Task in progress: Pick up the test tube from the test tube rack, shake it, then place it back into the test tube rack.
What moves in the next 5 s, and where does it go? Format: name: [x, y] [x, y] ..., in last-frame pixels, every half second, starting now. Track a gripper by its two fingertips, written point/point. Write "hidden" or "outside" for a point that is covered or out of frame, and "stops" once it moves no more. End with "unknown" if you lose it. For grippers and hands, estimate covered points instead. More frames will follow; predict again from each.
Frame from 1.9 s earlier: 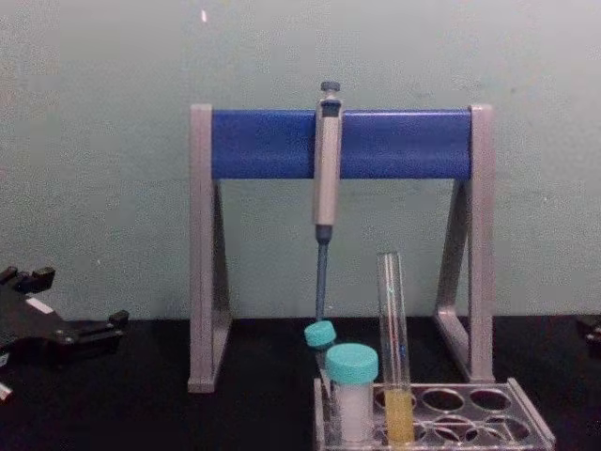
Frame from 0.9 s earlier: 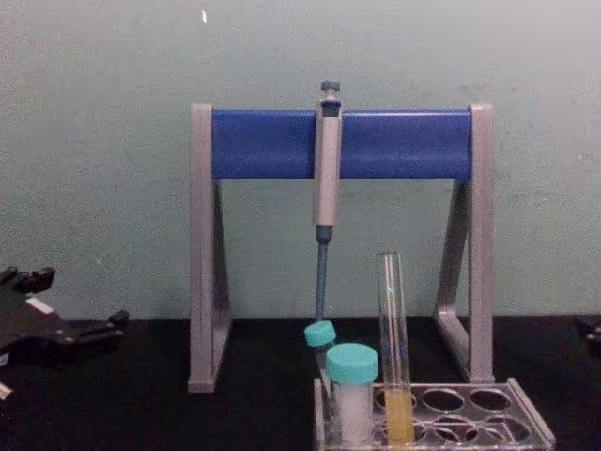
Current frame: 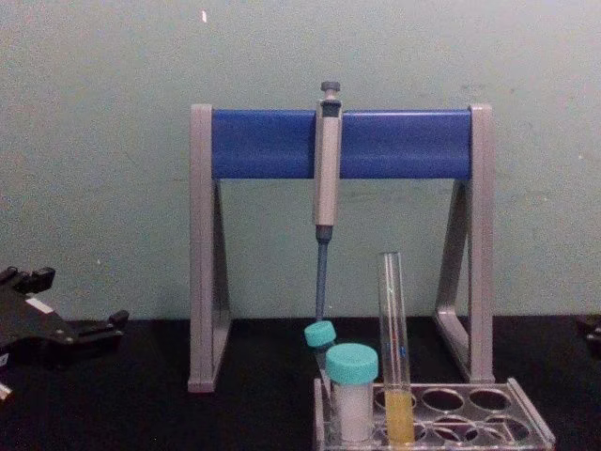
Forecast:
glass test tube with yellow liquid: [395, 357] [395, 357] [395, 357] [395, 357] [395, 357] [395, 357] [395, 357] [395, 357] [401, 356] [406, 353] [407, 349]
robot's right gripper: [582, 322]/outside [582, 331]/outside [538, 360]/outside [446, 356]/[503, 324] [384, 330]/[439, 301] [361, 325]/[414, 298] [351, 327]/[405, 299] [356, 323]/[401, 300] [370, 316]/[391, 305] [375, 314]/[389, 307] [377, 301]/[390, 293]

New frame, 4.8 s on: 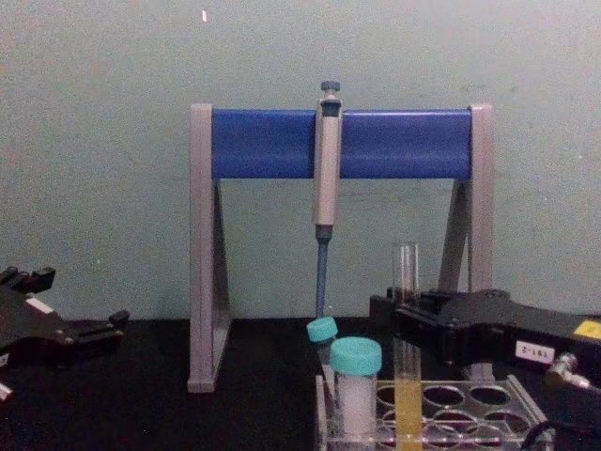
glass test tube with yellow liquid: [407, 350] [408, 347] [411, 321] [426, 239] [434, 217] [462, 233] [455, 248] [424, 233] [434, 220] [428, 228] [422, 236]
robot's right gripper: [376, 305]/[390, 297] [377, 300]/[390, 292] [381, 257]/[394, 250] [400, 174]/[414, 168] [400, 157]/[415, 152] [454, 168]/[469, 163] [415, 194]/[429, 187] [394, 162]/[409, 157] [423, 158]/[438, 154] [469, 175]/[484, 170] [407, 188]/[422, 183]

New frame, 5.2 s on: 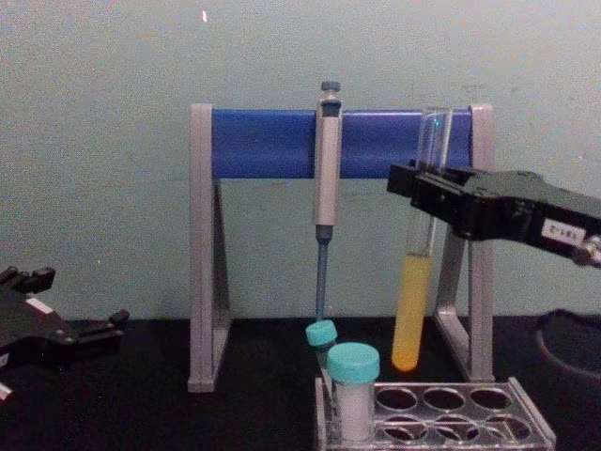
glass test tube with yellow liquid: [420, 240] [436, 228] [477, 226] [463, 277] [420, 241] [436, 234] [452, 228] [449, 232] [444, 238] [435, 263] [421, 292]
robot's right gripper: [396, 172]/[411, 168] [415, 163]/[430, 160] [456, 164]/[471, 160] [433, 207]/[448, 201] [395, 176]/[410, 171] [427, 170]/[442, 166] [430, 166]/[444, 162] [429, 167]/[444, 163] [420, 172]/[433, 167] [408, 195]/[421, 189] [391, 223]/[404, 216]

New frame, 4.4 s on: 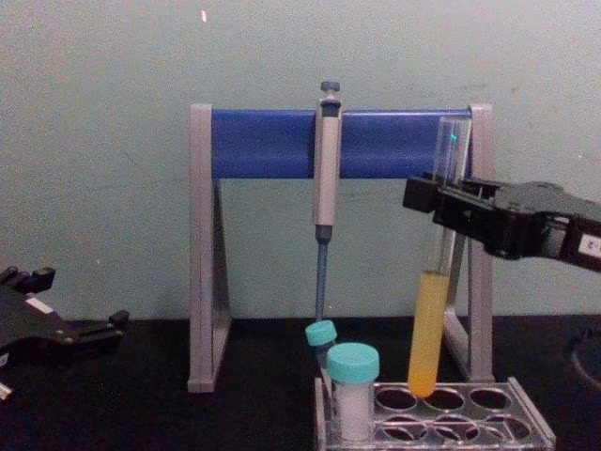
glass test tube with yellow liquid: [438, 256] [424, 287] [413, 314] [405, 338] [406, 345] [406, 352] [407, 357] [397, 358] [389, 358] stops
robot's right gripper: [411, 188]/[424, 183] [395, 220]/[408, 213] [383, 243]/[397, 235] [372, 288]/[385, 279] [374, 309]/[387, 300] [376, 317]/[390, 308] [376, 317]/[390, 308] [374, 318]/[390, 308] [358, 327]/[400, 299] [353, 332]/[407, 296] [392, 215]/[450, 186]

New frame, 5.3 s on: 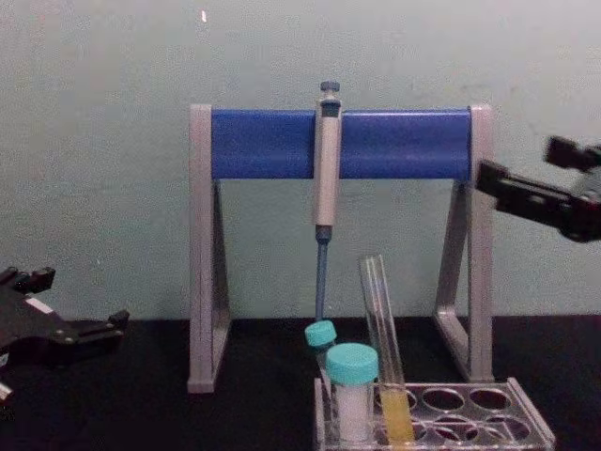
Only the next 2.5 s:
robot's right gripper: [486, 173]/[555, 147] [559, 292]/outside [559, 379]/outside [541, 407]/outside stops

